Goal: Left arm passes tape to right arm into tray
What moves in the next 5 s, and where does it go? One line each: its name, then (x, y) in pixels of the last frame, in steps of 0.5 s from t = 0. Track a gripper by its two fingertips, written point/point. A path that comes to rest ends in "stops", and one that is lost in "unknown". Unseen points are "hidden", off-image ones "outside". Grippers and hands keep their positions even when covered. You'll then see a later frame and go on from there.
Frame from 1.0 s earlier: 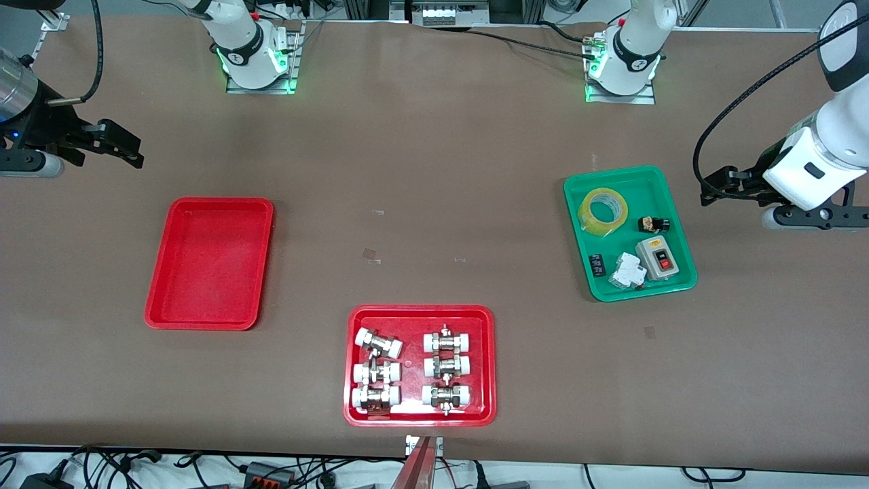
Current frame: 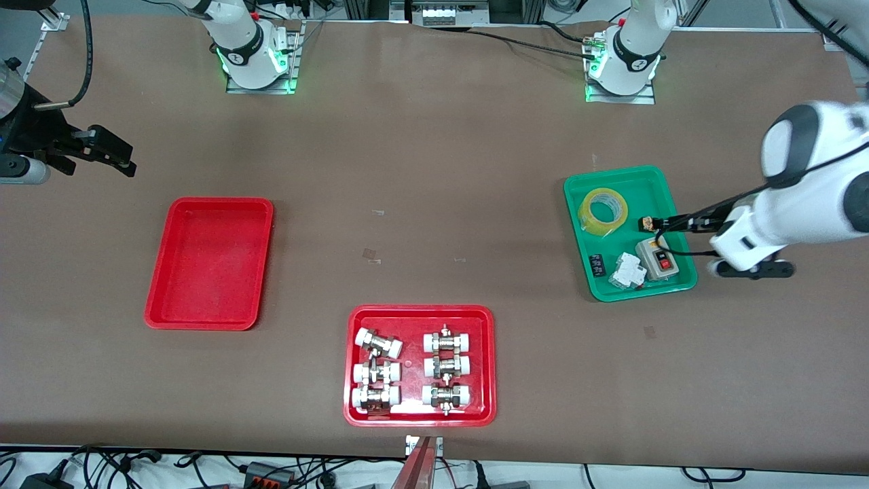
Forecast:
yellow tape roll: (603, 211) (603, 211) (603, 211) (603, 211) (619, 215) (589, 233) (502, 269) (435, 290) (403, 292) (402, 293) (393, 284)
robot's left gripper: (671, 226)/(715, 226) (610, 214)/(645, 216) (608, 209)/(642, 211) (608, 213)/(632, 214) (632, 213)/(640, 214) (619, 228)/(629, 229) (517, 260)/(525, 258) (444, 275)/(450, 270) (409, 274)/(412, 266) (408, 274)/(411, 266) (398, 266)/(402, 259)
robot's right gripper: (75, 170)/(131, 172) (77, 170)/(132, 172) (77, 170)/(133, 172) (78, 170)/(133, 172) (78, 170)/(134, 172) (78, 170)/(134, 172) (94, 174)/(147, 175) (158, 189)/(195, 180) (224, 226)/(246, 215) (310, 273)/(335, 263) (348, 288)/(375, 280)

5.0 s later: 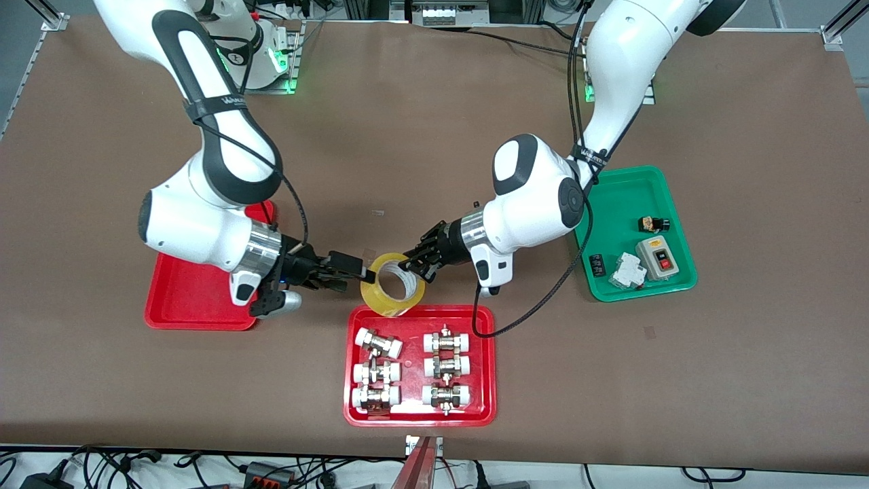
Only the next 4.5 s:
yellow tape roll: (392, 284) (394, 291) (394, 292) (390, 296) (318, 286) (277, 268) (238, 251) (214, 251) (210, 258) (210, 258)
robot's left gripper: (399, 267)/(402, 259) (399, 272)/(402, 265) (400, 275)/(403, 266) (453, 316)/(463, 289) (573, 298)/(603, 273) (700, 233)/(754, 226) (684, 227)/(734, 221) (702, 229)/(753, 218) (695, 220)/(747, 214) (696, 218)/(747, 212)
robot's right gripper: (345, 288)/(373, 279) (363, 289)/(384, 282) (365, 291)/(381, 285) (362, 293)/(379, 287) (292, 285)/(303, 281) (207, 255)/(212, 249) (195, 245)/(201, 238) (190, 259)/(204, 244) (152, 275)/(179, 251) (108, 248)/(152, 230)

